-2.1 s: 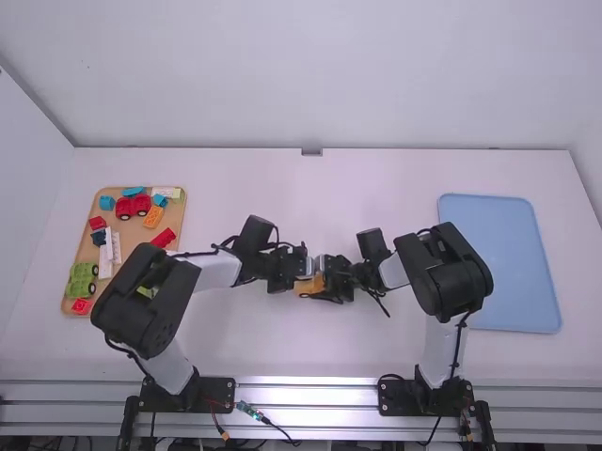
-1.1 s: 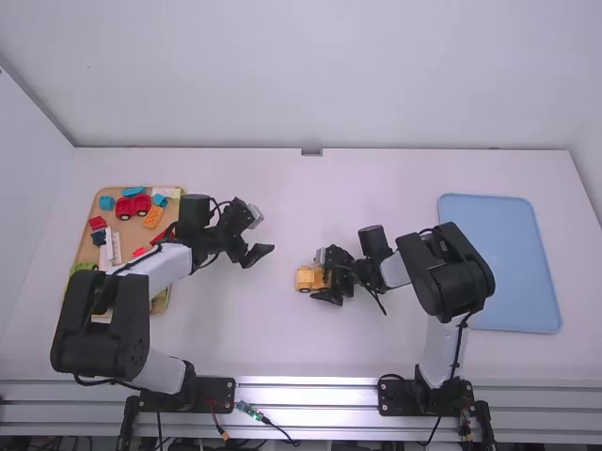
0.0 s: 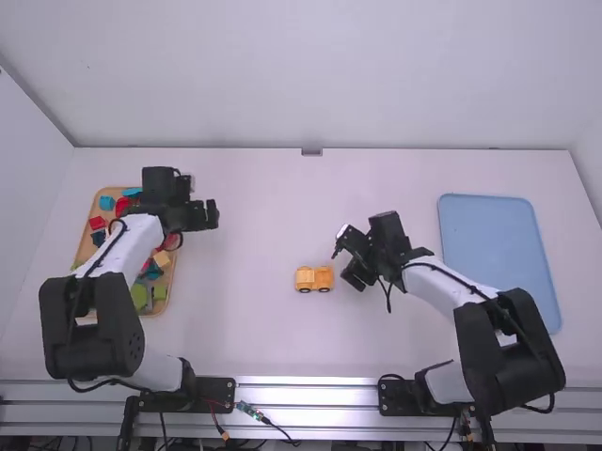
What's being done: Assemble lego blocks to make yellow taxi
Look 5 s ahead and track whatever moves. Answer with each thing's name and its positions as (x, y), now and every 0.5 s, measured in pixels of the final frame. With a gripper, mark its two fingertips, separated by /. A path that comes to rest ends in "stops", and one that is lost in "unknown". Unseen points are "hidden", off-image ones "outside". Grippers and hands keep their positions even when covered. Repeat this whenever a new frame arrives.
robot's left gripper: (184, 218)/(219, 215) (141, 249)/(173, 226) (147, 248)/(177, 230) (148, 252)/(169, 237) (154, 255)/(173, 242) (153, 262)/(172, 249) (154, 266)/(170, 254) (154, 267)/(168, 256) (157, 262)/(164, 257) (185, 237)/(192, 234) (274, 234)/(282, 237)
robot's right gripper: (343, 273)/(362, 243) (341, 262)/(362, 231) (341, 260)/(362, 230) (340, 259)/(362, 229) (340, 260)/(362, 229) (340, 260)/(362, 229) (340, 260)/(362, 229) (340, 260)/(362, 229) (340, 259)/(362, 229) (340, 245)/(368, 219) (387, 226)/(425, 226)

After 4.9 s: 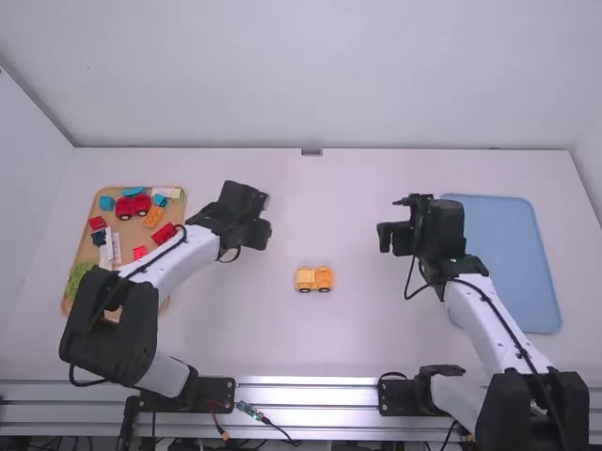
small yellow square brick: hidden (340, 256) (348, 272) (359, 281) stops
robot's left gripper: (257, 229)/(265, 231) (333, 250)/(338, 258) (344, 270)/(346, 279) (361, 279)/(361, 288) (363, 273)/(364, 282) (362, 272)/(363, 284) (362, 256)/(366, 292) (346, 233)/(353, 271) (308, 226)/(314, 264) (300, 246)/(305, 283) (303, 249)/(305, 288)
robot's right gripper: (377, 226)/(415, 221) (425, 236)/(464, 248) (413, 244)/(455, 243) (410, 251)/(453, 247) (407, 252)/(450, 247) (408, 252)/(451, 247) (408, 252)/(451, 246) (396, 253)/(436, 237) (365, 288)/(386, 258) (356, 293)/(363, 257) (355, 291)/(358, 258)

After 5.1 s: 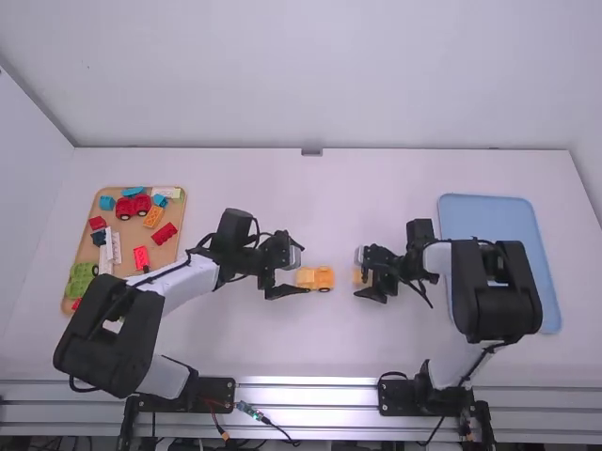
small yellow square brick: (361, 277) (361, 277) (361, 277) (361, 278) (361, 279) (358, 276) (346, 273) (334, 269) (328, 266) (326, 274) (322, 277)
robot's left gripper: (304, 250)/(305, 289) (304, 250)/(305, 289) (303, 249)/(305, 289) (304, 246)/(306, 286) (303, 247)/(304, 286) (304, 261)/(304, 299) (310, 260)/(310, 295) (315, 263)/(316, 297) (315, 268)/(315, 290) stops
robot's right gripper: (355, 292)/(357, 261) (358, 289)/(361, 259) (356, 289)/(359, 262) (357, 287)/(358, 271) (356, 286)/(357, 276) (355, 276)/(355, 267) (343, 279)/(342, 269) (331, 279)/(331, 269) (327, 269)/(327, 258) (323, 279)/(323, 268) (319, 284)/(318, 273)

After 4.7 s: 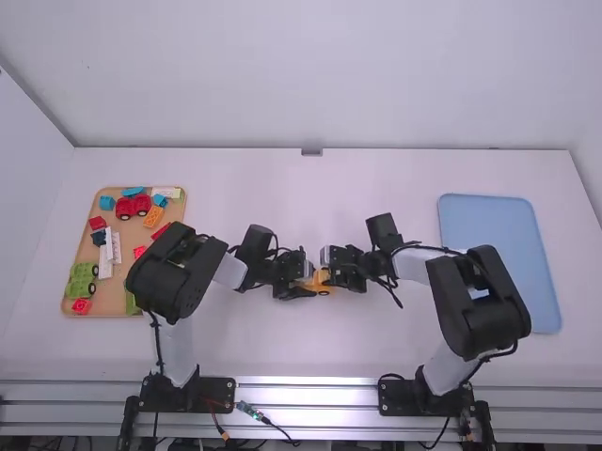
robot's right gripper: (323, 282)/(323, 271) (318, 286)/(317, 275) (318, 284)/(318, 274) (325, 282)/(325, 272) (319, 287)/(318, 276) (319, 284)/(319, 274) (317, 297)/(317, 262) (323, 273)/(323, 272) (316, 278)/(316, 278) stops

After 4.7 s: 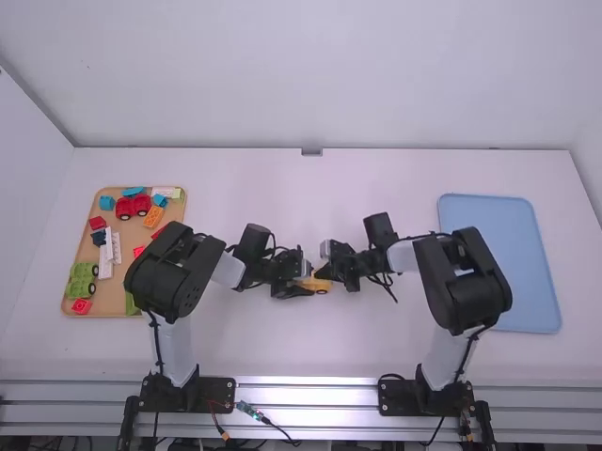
robot's left gripper: (313, 271)/(313, 291) (314, 270)/(314, 291) (313, 265)/(314, 289) (310, 259)/(309, 291) (301, 231)/(301, 263) (248, 155)/(270, 186) (143, 138)/(183, 153) (116, 177)/(155, 185) (112, 197)/(148, 202) (127, 205)/(158, 210) (139, 217)/(161, 219)
robot's right gripper: (316, 277)/(316, 277) (322, 258)/(322, 258) (345, 259)/(364, 230) (349, 255)/(373, 231) (349, 254)/(373, 229) (348, 249)/(372, 223) (349, 245)/(374, 220) (347, 243)/(371, 217) stops

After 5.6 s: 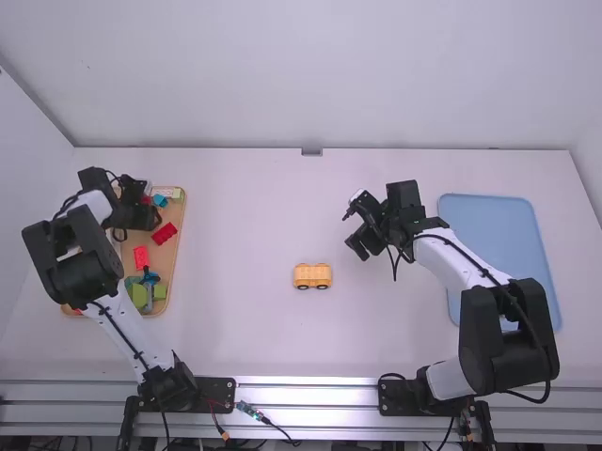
long orange-yellow brick: (153, 216) (153, 216) (153, 210) (163, 193) (228, 196) (277, 203) (300, 214) (299, 211) (298, 212) (311, 209) (325, 205)
robot's left gripper: (142, 218)/(160, 220) (147, 220)/(158, 221) (149, 221)/(156, 222) (152, 193)/(158, 193) (220, 175)/(224, 180) (291, 209)/(292, 217) (301, 216)/(302, 224) (301, 214)/(302, 222) (301, 215)/(302, 223) (299, 211)/(304, 239) (288, 221)/(302, 243)
robot's right gripper: (346, 241)/(370, 215) (346, 241)/(371, 215) (346, 241)/(370, 215) (331, 220)/(356, 197) (314, 215)/(327, 188) (304, 224)/(307, 194) (308, 226)/(305, 207) (300, 221)/(299, 210) (300, 219)/(299, 210) (300, 215)/(300, 206) (327, 210)/(333, 206)

